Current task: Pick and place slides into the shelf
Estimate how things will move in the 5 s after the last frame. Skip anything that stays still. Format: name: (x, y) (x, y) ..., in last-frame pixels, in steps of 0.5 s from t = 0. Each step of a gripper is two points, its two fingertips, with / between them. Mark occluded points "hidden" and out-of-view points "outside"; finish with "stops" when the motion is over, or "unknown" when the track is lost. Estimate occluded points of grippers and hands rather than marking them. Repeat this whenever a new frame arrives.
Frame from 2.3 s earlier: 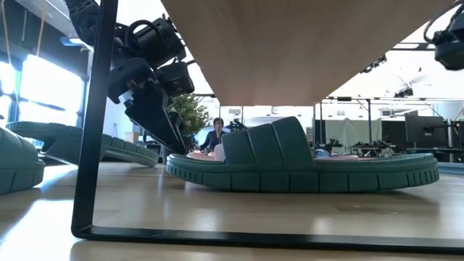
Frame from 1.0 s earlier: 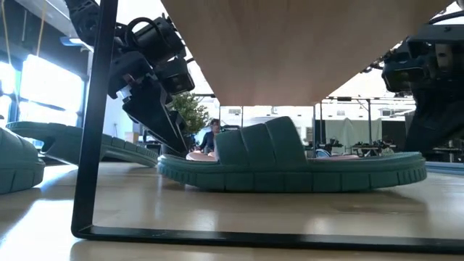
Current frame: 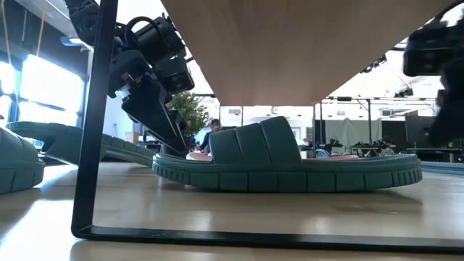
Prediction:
green slide sandal: (287, 162) (283, 162) (279, 162) stops
robot's left gripper: (187, 147)/(178, 139) (186, 147)/(177, 138) (186, 146)/(176, 136) (189, 139)/(179, 128) (191, 146)/(181, 136) (186, 154)/(177, 145) (187, 149)/(180, 145) (183, 146)/(182, 146) (189, 150)/(189, 150) (195, 147)/(195, 147) (188, 155)/(188, 155)
robot's right gripper: (429, 147)/(429, 147) (440, 177)/(440, 177) (415, 173)/(415, 173) (412, 178)/(412, 178) (385, 163)/(385, 163) stops

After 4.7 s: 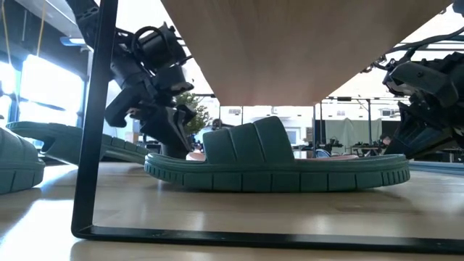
green slide sandal: (277, 162) (277, 162) (279, 162) (280, 162) (280, 162) (283, 162) (292, 162) (299, 163) stops
pink slide sandal: (273, 156) (276, 156) (282, 156) (284, 156) (284, 156) (284, 156) (286, 156) (289, 156) stops
robot's left gripper: (192, 150)/(191, 150) (193, 154)/(192, 154) (192, 161)/(192, 161) (145, 127)/(145, 127) (135, 131)/(135, 131) (140, 158)/(140, 158) (161, 163)/(161, 163) (167, 156)/(167, 156) (130, 111)/(130, 111) (44, 97)/(40, 96) (24, 99)/(6, 98)
robot's right gripper: (386, 165)/(386, 165) (386, 165)/(386, 165) (386, 165)/(386, 165) (388, 166)/(388, 166) (394, 171)/(394, 171) (422, 170)/(422, 170) (426, 171)/(426, 171) (436, 180)/(436, 180) (433, 171)/(433, 171) (430, 159)/(430, 159) (423, 156)/(423, 156)

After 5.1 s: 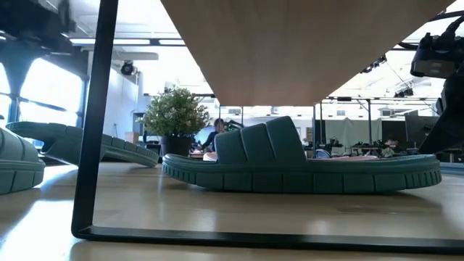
robot's left gripper: (20, 98)/(1, 98) (22, 112)/(5, 119) (34, 119)/(24, 128) (44, 117)/(32, 127) (37, 128)/(24, 139) (36, 128)/(25, 140) (30, 129)/(20, 140) (27, 139)/(21, 148) (39, 115)/(39, 116) (2, 108)/outside (54, 102)/(24, 125)
robot's right gripper: (423, 156)/(423, 156) (431, 161)/(431, 161) (439, 165)/(439, 165) outside outside outside outside outside (452, 175)/(450, 174) (425, 161)/(425, 160) (411, 151)/(410, 150)

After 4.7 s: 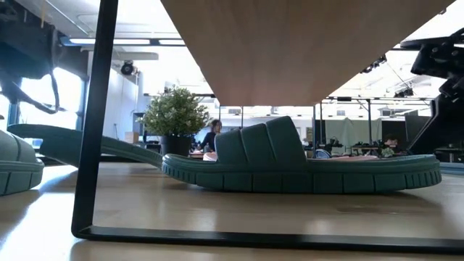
green slide sandal: (85, 146) (85, 146) (85, 146) (86, 146) (92, 140) (103, 127) (118, 106) (145, 56) (161, 25) hidden hidden
robot's left gripper: (16, 104)/outside (44, 107)/(13, 129) (47, 126)/(19, 149) (58, 127)/(39, 147) (57, 135)/(49, 145) (72, 121)/(70, 125) (86, 97)/(86, 99) (113, 69)/(115, 71) (144, 5)/(146, 5) outside outside
robot's right gripper: (414, 153)/(413, 152) (412, 152)/(410, 150) (409, 150)/(408, 148) (408, 149)/(407, 148) (410, 151)/(409, 149) (411, 151)/(409, 149) (412, 152)/(410, 150) (409, 150)/(408, 149) (403, 110)/(404, 109) outside/(378, 0) outside

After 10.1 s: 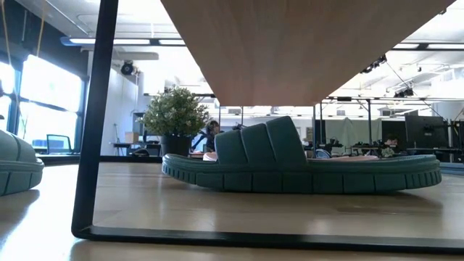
green slide sandal: hidden hidden hidden (460, 145) (450, 154) (444, 164) (436, 172) (431, 172) (428, 172) (408, 170) (388, 167)
robot's left gripper: outside outside outside outside (145, 46)/(130, 36) (130, 77)/(109, 64) (85, 39)/(33, 11) (116, 30)/outside outside outside outside

